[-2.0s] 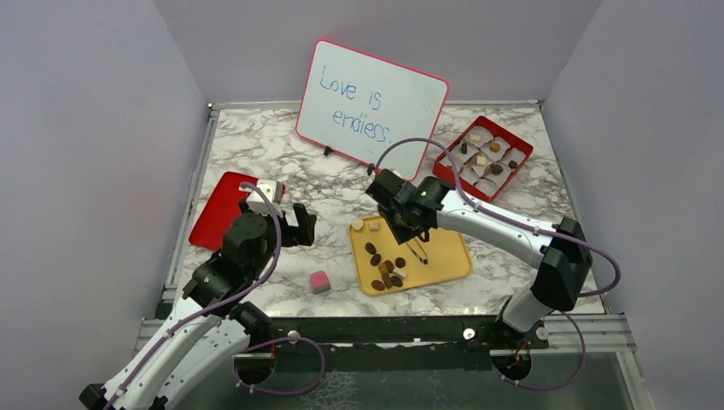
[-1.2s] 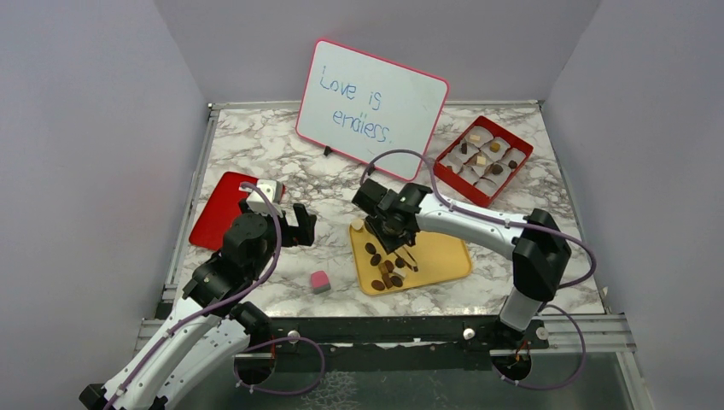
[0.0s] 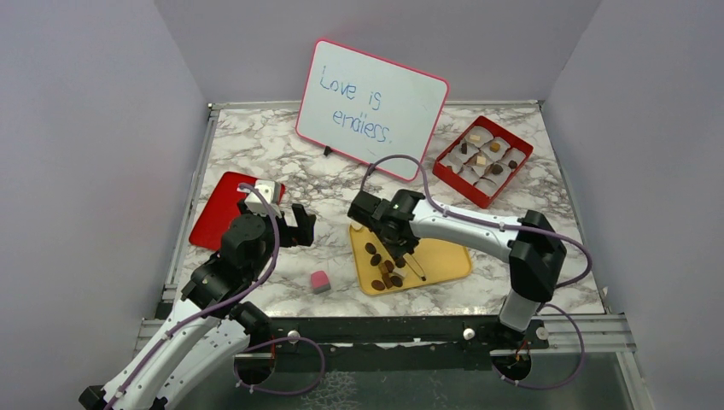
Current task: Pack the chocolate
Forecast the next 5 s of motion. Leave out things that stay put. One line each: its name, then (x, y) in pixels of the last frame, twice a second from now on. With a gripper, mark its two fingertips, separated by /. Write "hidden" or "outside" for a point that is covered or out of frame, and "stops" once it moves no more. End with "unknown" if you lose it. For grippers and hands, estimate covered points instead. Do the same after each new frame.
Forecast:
black-tipped metal tongs: (399, 251) (413, 239) (426, 227) (455, 200) (474, 184) (475, 182) (475, 186) (475, 189) (475, 183) (466, 186) (440, 211)
robot's right gripper: (400, 254)/(406, 250) (412, 258)/(418, 254) (417, 239)/(424, 235) (453, 201)/(461, 199) (471, 190)/(478, 189) (474, 193)/(481, 192) (473, 199)/(482, 199) (473, 199)/(484, 199) (475, 189)/(486, 189) (469, 187)/(480, 186) (433, 218)/(442, 214)

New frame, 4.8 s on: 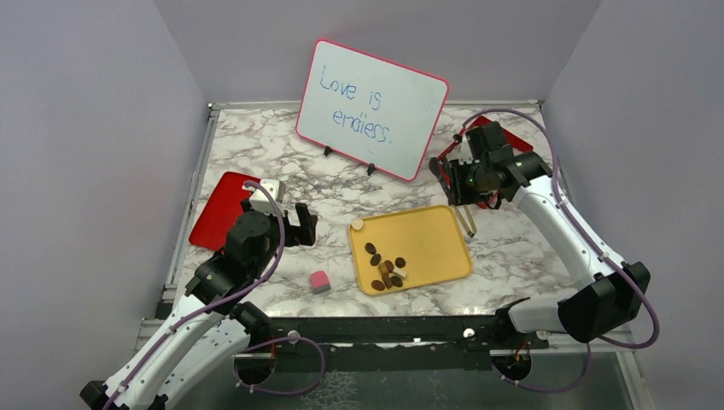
black-tipped metal tongs: (455, 197) (418, 232) (398, 245) (392, 243) (387, 242) (384, 244) (383, 245) (385, 244) (388, 243) (399, 236) (425, 216)
robot's right gripper: (450, 202)/(460, 200) (413, 237)/(423, 232) (396, 252)/(406, 246) (389, 249)/(398, 243) (384, 249)/(393, 242) (383, 252)/(392, 245) (382, 252)/(391, 245) (385, 250)/(391, 245) (387, 248)/(393, 243) (397, 241)/(402, 238) (425, 217)/(432, 215)

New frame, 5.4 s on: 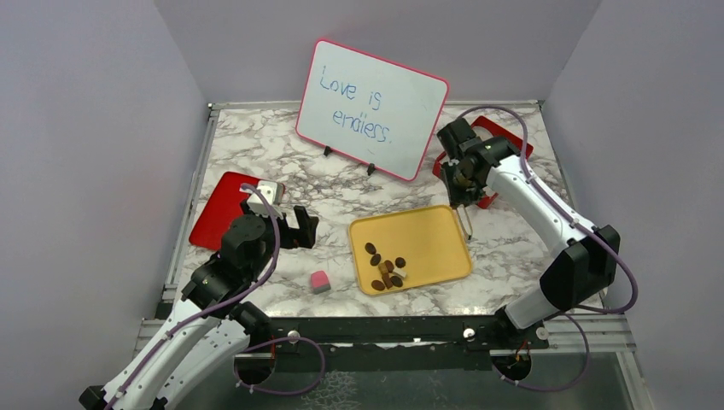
black-tipped metal tongs: (458, 203) (477, 198) (488, 199) (489, 200) (490, 200) (493, 202) (498, 206) (504, 212) (511, 220) stops
robot's right gripper: (456, 206)/(463, 205) (478, 201)/(486, 201) (486, 207)/(494, 208) (487, 210)/(496, 211) (487, 210)/(498, 211) (489, 207)/(499, 208) (495, 201)/(505, 202) (501, 219)/(511, 223) (507, 220)/(518, 226) (505, 223)/(516, 231) (496, 216)/(523, 231)

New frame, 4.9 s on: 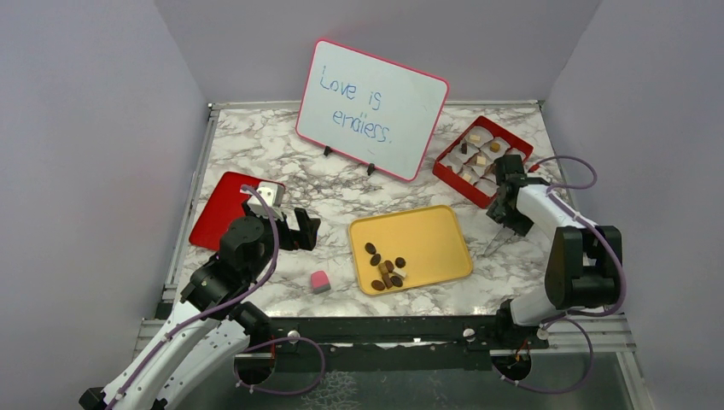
red box lid: (230, 213) (230, 213) (233, 214) (237, 215) (239, 216) (243, 221) (251, 228) (261, 218) (280, 202) (294, 197) (303, 193)
robot's left gripper: (285, 213)/(319, 219) (284, 214)/(318, 216) (270, 210)/(304, 202) (254, 204)/(273, 200) (264, 209)/(275, 209) (273, 212)/(277, 212) (281, 209)/(281, 209) (288, 189)/(288, 189) (294, 175)/(294, 175) (296, 167)/(296, 167) (300, 163)/(300, 163)
robot's right gripper: (501, 221)/(520, 233) (480, 201)/(509, 217) (452, 198)/(476, 207) (450, 195)/(471, 200) (448, 195)/(469, 199) (448, 195)/(468, 199) (448, 196)/(467, 200) (418, 203)/(437, 204) (339, 238)/(356, 231) (316, 241)/(328, 226) (310, 234)/(322, 219)

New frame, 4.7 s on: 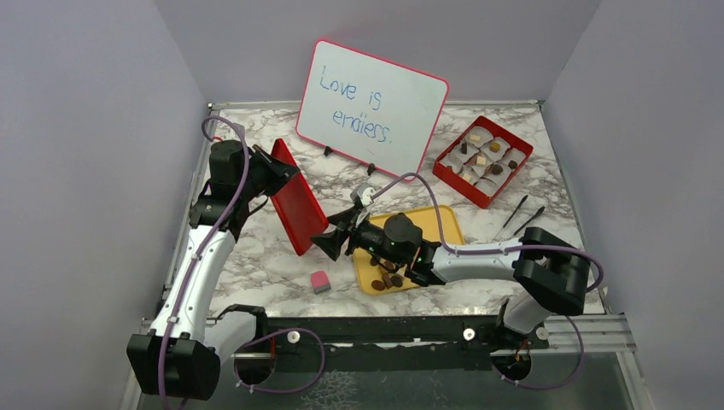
red box lid: (297, 197) (308, 190) (315, 186) (320, 180) (331, 169) (364, 136) (422, 85) (471, 69) (505, 93) (510, 119) (500, 131)
robot's left gripper: (298, 167)/(298, 167) (305, 159)/(305, 159) (311, 150)/(311, 150) (315, 148)/(315, 148) (313, 151)/(314, 140) (313, 160)/(325, 143) (313, 176)/(334, 171) (309, 196)/(336, 195) (312, 209)/(339, 210) stops
robot's right gripper: (311, 236)/(325, 219) (311, 232)/(322, 218) (323, 237)/(334, 221) (326, 229)/(332, 222) (347, 213)/(350, 210) (391, 172)/(394, 170) (450, 131)/(454, 129) (479, 96)/(482, 94) (522, 99)/(525, 97) (518, 135)/(520, 133) (510, 140)/(511, 138)

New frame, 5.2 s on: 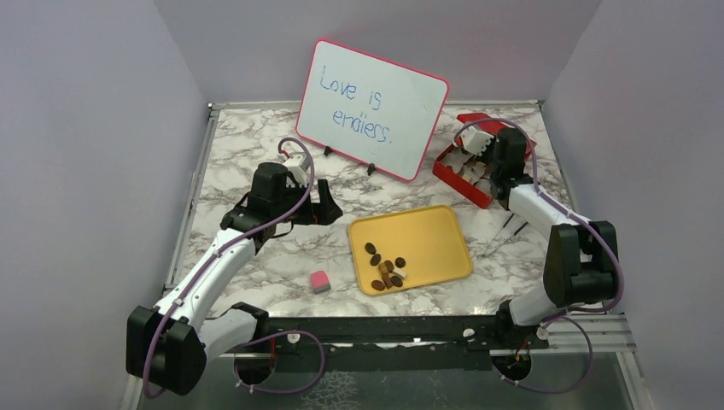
red box lid: (497, 135) (491, 142) (488, 151) (485, 160) (481, 168) (481, 170) stops
robot's left gripper: (315, 209)/(342, 211) (319, 211)/(346, 214) (315, 206)/(343, 210) (312, 204)/(340, 208) (311, 205)/(339, 209) (323, 197)/(347, 200) (381, 183)/(408, 185) (407, 180)/(432, 181) (408, 179)/(433, 180) (411, 175)/(435, 177) (426, 153)/(439, 155)
robot's right gripper: (507, 144)/(509, 141) (495, 152)/(497, 150) (475, 175)/(479, 167) (475, 206)/(482, 192) (465, 211)/(476, 194) (447, 172)/(467, 168) (481, 131)/(507, 135) (482, 127)/(506, 131) (475, 133)/(497, 135) (477, 134)/(500, 137) (496, 124)/(513, 129)

